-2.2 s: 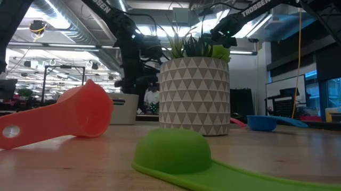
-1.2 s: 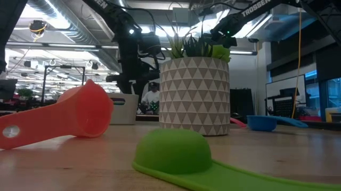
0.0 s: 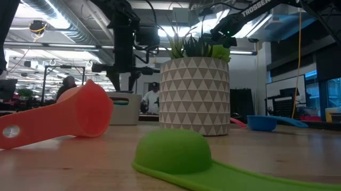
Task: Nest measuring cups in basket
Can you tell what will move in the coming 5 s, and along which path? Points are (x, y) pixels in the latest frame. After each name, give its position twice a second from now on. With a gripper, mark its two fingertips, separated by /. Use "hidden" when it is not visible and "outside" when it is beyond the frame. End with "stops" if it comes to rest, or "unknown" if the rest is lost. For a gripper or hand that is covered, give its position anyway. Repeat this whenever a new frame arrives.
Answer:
robot's left gripper: (120, 94)/(128, 95) (109, 94)/(118, 95) (109, 94)/(118, 95) (108, 94)/(120, 96) (111, 88)/(122, 89) (116, 67)/(125, 65) (111, 53)/(117, 46) (99, 39)/(109, 28) (62, 64)/(77, 52) (37, 104)/(53, 98) (42, 127)/(58, 125)
robot's right gripper: (195, 69)/(194, 81) (194, 69)/(193, 81) (194, 69)/(193, 81) (194, 69)/(193, 81) (194, 68)/(193, 79) (207, 41)/(202, 55) outside/(212, 13) outside/(209, 2) outside/(194, 15) (196, 23)/(186, 34) (195, 23)/(186, 34)

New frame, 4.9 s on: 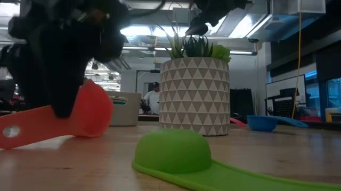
coral red measuring cup: (65, 116) (65, 116) (74, 115) (94, 85) (117, 42) (129, 28) (137, 29) (143, 35) (149, 38) (151, 39) (153, 38)
robot's left gripper: (42, 122)/(58, 119) (37, 133)/(49, 132) (61, 131)/(62, 130) (72, 109)/(72, 109) (108, 39)/(108, 39) (119, 22)/(119, 22) (132, 41)/(132, 41) (135, 43)/(135, 43) (144, 48)/(144, 48) (145, 48)/(145, 48) (149, 46)/(149, 46)
robot's right gripper: (195, 23)/(186, 34) (195, 23)/(186, 34) (195, 23)/(186, 34) (195, 23)/(186, 34) (195, 23)/(186, 34) (192, 19)/(182, 29) (183, 6)/(172, 16) outside/(162, 8) (153, 18)/(153, 23) (157, 29)/(157, 30) (156, 31)/(157, 32)

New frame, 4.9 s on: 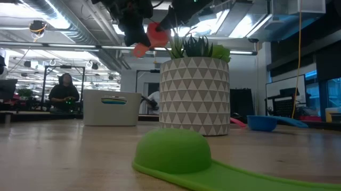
coral red measuring cup: (153, 38) (153, 38) (154, 39) (154, 39) (155, 40) (156, 40) (158, 43) (161, 43) (161, 30) (159, 13) (156, 10)
robot's left gripper: (149, 46)/(149, 46) (149, 46)/(149, 46) (149, 46)/(149, 46) (152, 45)/(153, 45) (153, 46)/(153, 45) (153, 47)/(154, 46) (148, 51)/(151, 49) (132, 40)/(135, 38) (124, 34)/(128, 33) (134, 23)/(138, 21) (132, 31)/(136, 29)
robot's right gripper: (156, 31)/(157, 32) (156, 31)/(157, 32) (156, 31)/(157, 32) (157, 32)/(157, 32) (157, 32)/(157, 32) (159, 34)/(160, 34) (166, 37)/(166, 36) (172, 38)/(172, 38) (171, 28)/(172, 29) (171, 13)/(172, 14) (164, 13)/(166, 14)

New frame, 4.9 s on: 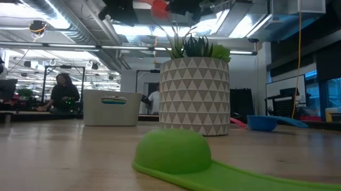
coral red measuring cup: (157, 7) (153, 21) (150, 35) (147, 46) (144, 43) (142, 41) (141, 40) stops
robot's left gripper: (134, 26)/(138, 24) (106, 48)/(110, 48) (103, 80)/(107, 79) (126, 58)/(131, 55) (129, 43)/(134, 39) (132, 42)/(135, 38) (129, 38)/(133, 34) (129, 32)/(133, 29) (126, 31)/(131, 29) (124, 30)/(128, 29) (124, 29)/(127, 28)
robot's right gripper: (166, 10)/(167, 11) (155, 34)/(156, 34) (148, 50)/(149, 51) (156, 50)/(158, 51) (154, 46)/(155, 47) (151, 44)/(153, 45) (151, 44)/(153, 45) (151, 44)/(153, 45) (152, 44)/(153, 45) (150, 44)/(152, 45) (148, 44)/(150, 45)

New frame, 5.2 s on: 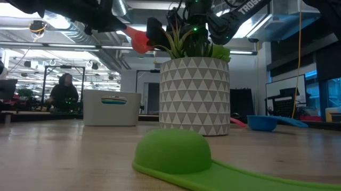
coral red measuring cup: (139, 40) (137, 40) (135, 40) (134, 40) (138, 39) (143, 39) (151, 38) (153, 42) (144, 63) (119, 86) (117, 83)
robot's left gripper: (125, 29)/(127, 28) (127, 28)/(127, 28) (126, 28)/(126, 28) (126, 29)/(126, 29) (127, 29)/(127, 29) (132, 28)/(132, 28) (147, 28)/(147, 28) (141, 32)/(141, 32) (136, 52)/(136, 52) (116, 73)/(116, 73) (116, 68)/(116, 68)
robot's right gripper: (148, 44)/(150, 45) (148, 44)/(150, 45) (147, 43)/(150, 45) (145, 42)/(150, 46) (157, 40)/(162, 41) (194, 37)/(198, 37) (214, 58)/(217, 60) (214, 59)/(215, 62) stops

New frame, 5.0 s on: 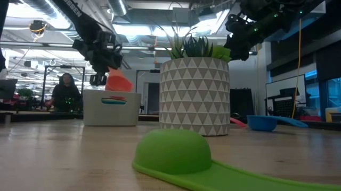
coral red measuring cup: (117, 83) (108, 87) (104, 90) (106, 99) (108, 100) (108, 100) (109, 100) (111, 101) stops
robot's left gripper: (116, 68)/(116, 68) (110, 72)/(110, 72) (106, 83)/(106, 79) (104, 95)/(106, 88) (109, 97)/(111, 91) (110, 101)/(111, 96) (110, 101)/(113, 96) (114, 96)/(116, 93) (107, 99)/(110, 99) (110, 99)/(113, 98) (121, 98)/(123, 96)

